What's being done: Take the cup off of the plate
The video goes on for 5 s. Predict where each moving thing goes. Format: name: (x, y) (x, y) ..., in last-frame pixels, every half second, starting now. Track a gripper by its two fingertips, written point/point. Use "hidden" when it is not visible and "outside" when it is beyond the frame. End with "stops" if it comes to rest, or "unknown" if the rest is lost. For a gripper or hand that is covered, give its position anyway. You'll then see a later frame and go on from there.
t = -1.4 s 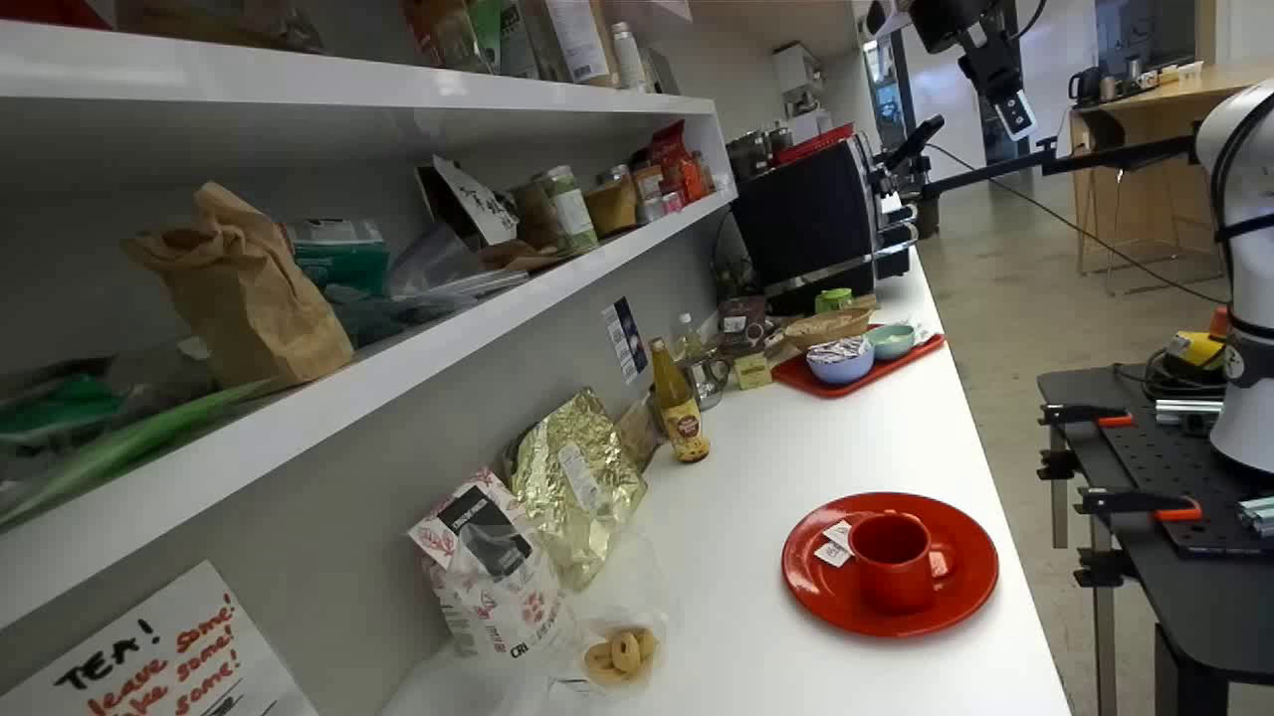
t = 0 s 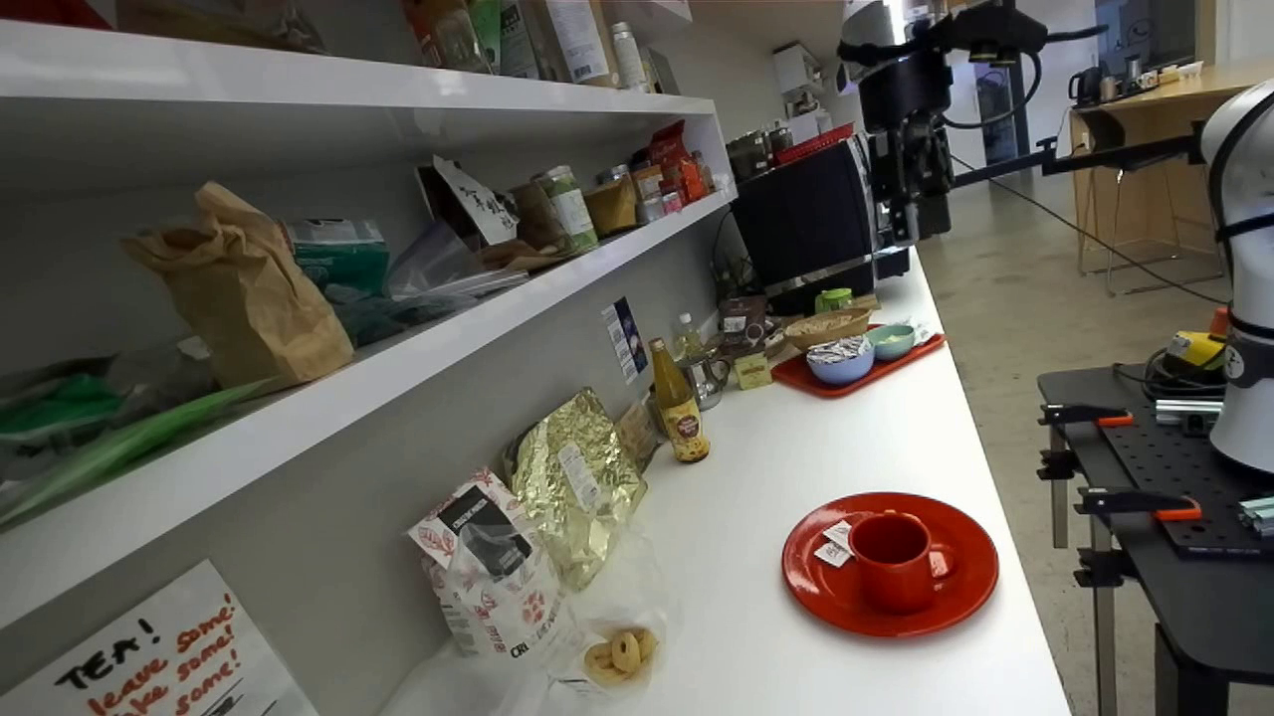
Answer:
gripper: (936, 234)/(906, 247) (940, 282)/(904, 316) (945, 331)/(909, 371) (918, 383)/(878, 424) (905, 430)/(862, 473) (924, 470)/(883, 517) (939, 486)/(898, 535) (949, 507)/(922, 542) (944, 525)/(938, 533) (936, 524)/(932, 529) (919, 515)/(916, 519)

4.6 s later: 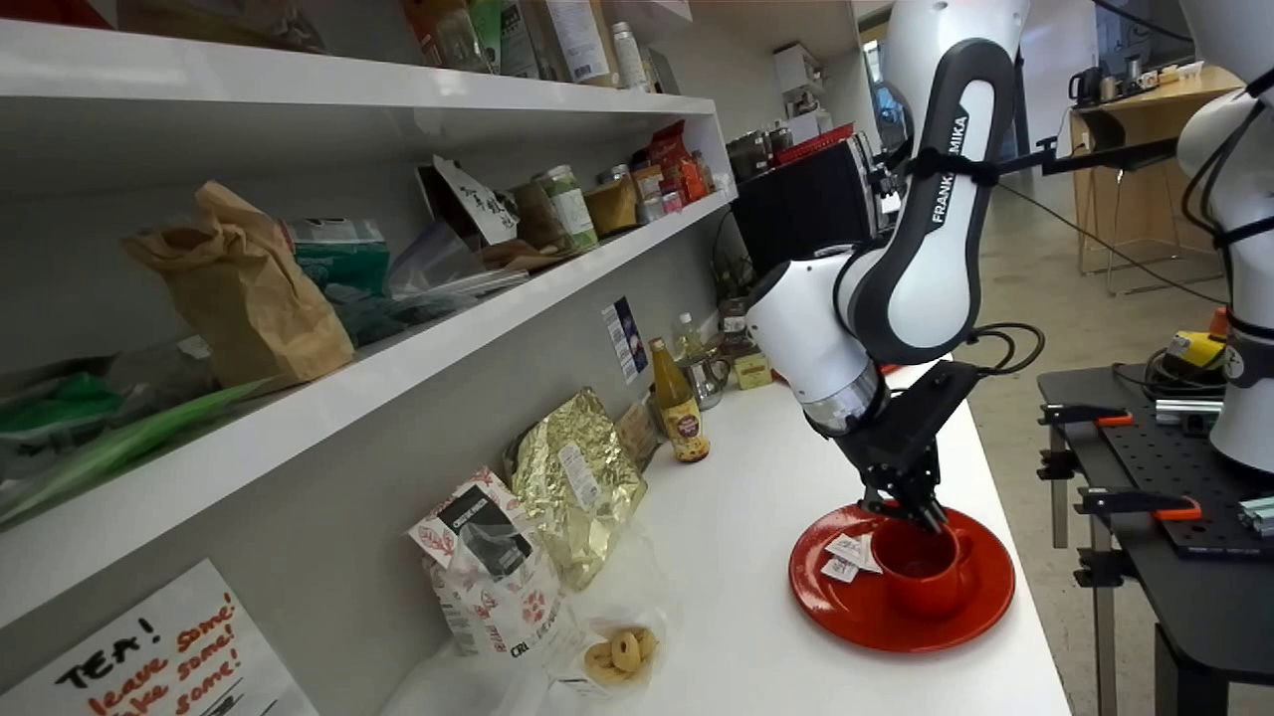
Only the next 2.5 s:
red cup: (922, 563) (908, 547) (882, 543) (851, 600) (836, 653) (860, 714)
gripper: (936, 524)/(932, 529) (912, 511)/(909, 515) (887, 509)/(884, 512) (866, 557)/(861, 561) (849, 610)/(843, 613) (885, 698)/(879, 701)

